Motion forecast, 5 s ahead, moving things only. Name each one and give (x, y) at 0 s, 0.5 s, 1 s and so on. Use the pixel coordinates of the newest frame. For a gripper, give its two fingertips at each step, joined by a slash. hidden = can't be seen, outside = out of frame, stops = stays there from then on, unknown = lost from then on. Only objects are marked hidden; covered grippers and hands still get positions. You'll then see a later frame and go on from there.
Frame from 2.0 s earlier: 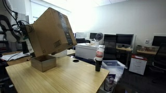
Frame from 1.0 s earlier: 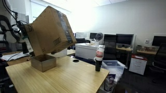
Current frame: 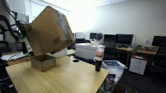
large Amazon cardboard box: (50, 32) (49, 31) (49, 31) (49, 30) (49, 32) (48, 34) (48, 36) (50, 34) (51, 33) (51, 29) (50, 27)
gripper: (41, 21)/(42, 21) (41, 20)/(42, 21) (41, 20)/(41, 21) (40, 19)/(41, 20) (41, 20)/(41, 21) (42, 23)/(42, 24) (43, 23)/(43, 24) (44, 23)/(44, 23) (44, 22)/(44, 22) (42, 20)/(42, 20) (40, 18)/(40, 19)

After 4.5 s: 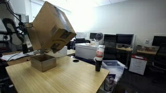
large Amazon cardboard box: (51, 28) (50, 27) (49, 25) (49, 24) (48, 23) (48, 23) (49, 22) (49, 21) (49, 21) (49, 23) (50, 26)
white paper sheet: hidden hidden hidden hidden hidden hidden hidden hidden (43, 39) (42, 42) (40, 46)
gripper: (42, 20)/(42, 20) (40, 18)/(40, 19) (40, 18)/(40, 19) (40, 19)/(40, 20) (38, 18)/(38, 18) (37, 17)/(37, 17) (38, 17)/(38, 17) (38, 17)/(38, 17) (38, 18)/(38, 18) (38, 20)/(38, 20) (39, 21)/(39, 21)

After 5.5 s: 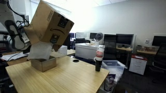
large Amazon cardboard box: (50, 26) (51, 25) (51, 25) (51, 25) (51, 26) (51, 26) (49, 30) (48, 36) (46, 40) (42, 48) (43, 51)
white paper sheet: (40, 51) (41, 50) (42, 50) (42, 50) (43, 50) (40, 52) (38, 53) hidden hidden hidden hidden
pile of colorful toys: hidden hidden hidden hidden hidden (46, 56) (44, 58) (42, 60) hidden hidden hidden
gripper: (39, 21)/(39, 21) (39, 20)/(40, 20) (39, 20)/(39, 21) (39, 21)/(40, 21) (39, 22)/(40, 22) (40, 22)/(40, 22) (42, 23)/(42, 23) (46, 25)/(46, 25) (48, 27)/(48, 27) (46, 27)/(46, 28) (45, 30)/(45, 31)

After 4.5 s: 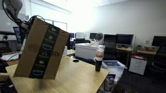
large Amazon cardboard box: (41, 48) (43, 52) (45, 55) (53, 53) (62, 51) (66, 50) (65, 50) (65, 52) (63, 56) (61, 62) (60, 65)
gripper: (46, 28)/(46, 28) (45, 31)/(45, 31) (47, 31)/(47, 32) (53, 31)/(53, 32) (59, 34)/(59, 34) (63, 36)/(63, 37) (64, 38)/(64, 39) (65, 42)/(65, 42) (67, 45)/(66, 45) (65, 51)/(62, 51) (68, 46)/(62, 48)

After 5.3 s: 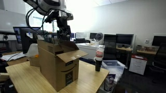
white paper sheet: (37, 50) (37, 50) (37, 50) (37, 50) (37, 50) (36, 50) (36, 51) (36, 51) (37, 52) (38, 55) (38, 56)
gripper: (68, 41)/(62, 43) (64, 36)/(58, 38) (53, 35)/(48, 36) (44, 38)/(39, 36) (41, 43)/(37, 41) (37, 45)/(34, 43) (36, 44)/(35, 44) (37, 43)/(37, 43) (40, 48)/(40, 48) (43, 53)/(43, 53) (43, 57)/(42, 57)

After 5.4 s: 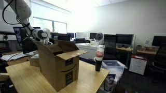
white paper sheet: (39, 57) (38, 56) (36, 55) stops
gripper: (42, 59)/(42, 59) (40, 59)/(40, 59) (36, 61)/(36, 60) (37, 61)/(37, 61) (37, 55)/(37, 55) (41, 49)/(41, 49) (45, 51)/(45, 51) (47, 57)/(47, 57) (47, 62)/(47, 62) (42, 64)/(42, 64) (43, 55)/(42, 56)

